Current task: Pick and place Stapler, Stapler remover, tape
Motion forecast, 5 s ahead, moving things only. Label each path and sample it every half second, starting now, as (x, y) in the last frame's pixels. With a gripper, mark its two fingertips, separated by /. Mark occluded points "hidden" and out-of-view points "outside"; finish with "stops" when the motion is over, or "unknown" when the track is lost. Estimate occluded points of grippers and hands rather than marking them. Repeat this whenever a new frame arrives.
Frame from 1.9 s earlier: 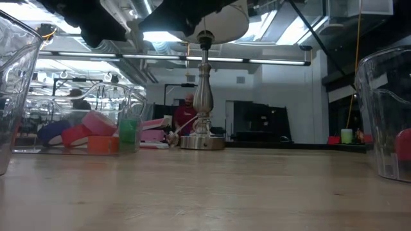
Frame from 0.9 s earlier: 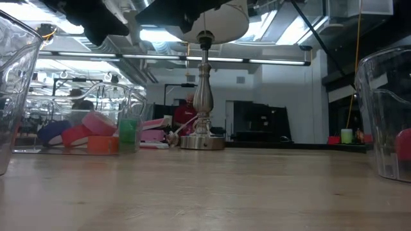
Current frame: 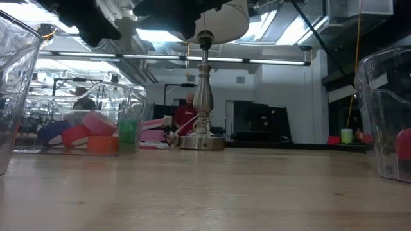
robot's left gripper: (119, 36)/(119, 36) (94, 20)/(94, 20) outside outside outside outside outside outside outside (110, 2)/outside (139, 55)/(139, 54)
robot's right gripper: (134, 13)/(140, 26) (137, 18)/(143, 32) (139, 22)/(145, 36) (140, 25)/(146, 38) (140, 25)/(147, 38) (143, 30)/(149, 43) stops

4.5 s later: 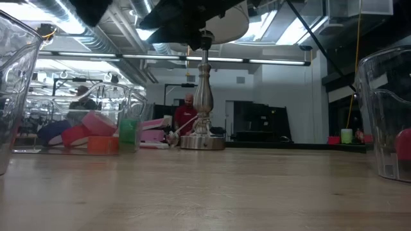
pink and white stapler: (145, 134) (145, 134) (145, 134) (145, 134) (145, 134) (145, 134) (144, 134) (145, 133) (141, 123) (126, 92) (116, 53)
robot's left gripper: (110, 2)/outside (139, 55)/(139, 54) (143, 87)/(142, 88) (129, 87)/(128, 88) (135, 98)/(132, 97) (138, 117)/(134, 118) (143, 130)/(136, 133) (140, 132)/(136, 135) (144, 123)/(141, 125) (120, 94)/(117, 95) (105, 57)/(107, 60)
robot's right gripper: (142, 28)/(149, 42) (143, 31)/(150, 44) (155, 49)/(162, 61) (159, 54)/(166, 65) (159, 53)/(166, 65) (161, 54)/(166, 66) (161, 55)/(166, 65) (161, 54)/(166, 65) (161, 54)/(166, 65) (160, 53)/(166, 65) (156, 49)/(163, 61)

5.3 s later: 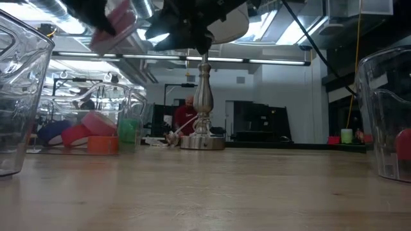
pink and white stapler: (116, 27) (120, 3) (110, 1) (106, 1) (109, 3) (113, 5) (118, 8) (148, 7) (220, 13) (305, 8) hidden
robot's left gripper: (111, 33)/(114, 34) outside outside outside outside outside outside outside outside stops
robot's right gripper: (146, 39)/(156, 50) (134, 9)/(144, 22) outside/(137, 0) outside outside outside outside outside outside outside/(288, 1) outside

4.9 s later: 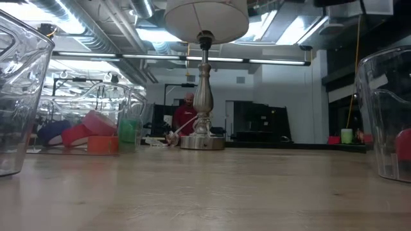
pink and white stapler: hidden (399, 12) hidden hidden (401, 148) stops
robot's left gripper: outside outside outside outside outside outside outside outside (89, 4)/outside (92, 5)/outside (94, 13)/outside
robot's right gripper: outside outside outside outside outside (399, 20)/(387, 49) outside/(320, 21) outside outside outside outside

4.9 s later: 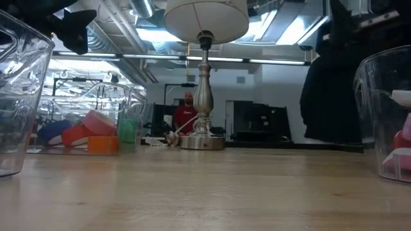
robot's left gripper: (94, 12)/outside (95, 17)/(80, 4) (99, 34)/(85, 22) (99, 40)/(86, 30) (98, 41)/(84, 30) (98, 43)/(84, 32) (98, 43)/(83, 32) (97, 47)/(83, 36) stops
robot's right gripper: outside outside/(326, 2) outside/(322, 9) (360, 3)/(321, 21) (341, 18)/(311, 36) (318, 33)/(301, 52) (319, 29)/(303, 49) (324, 30)/(308, 51) (343, 37)/(323, 56) (341, 42)/(323, 59) (341, 44)/(323, 57)

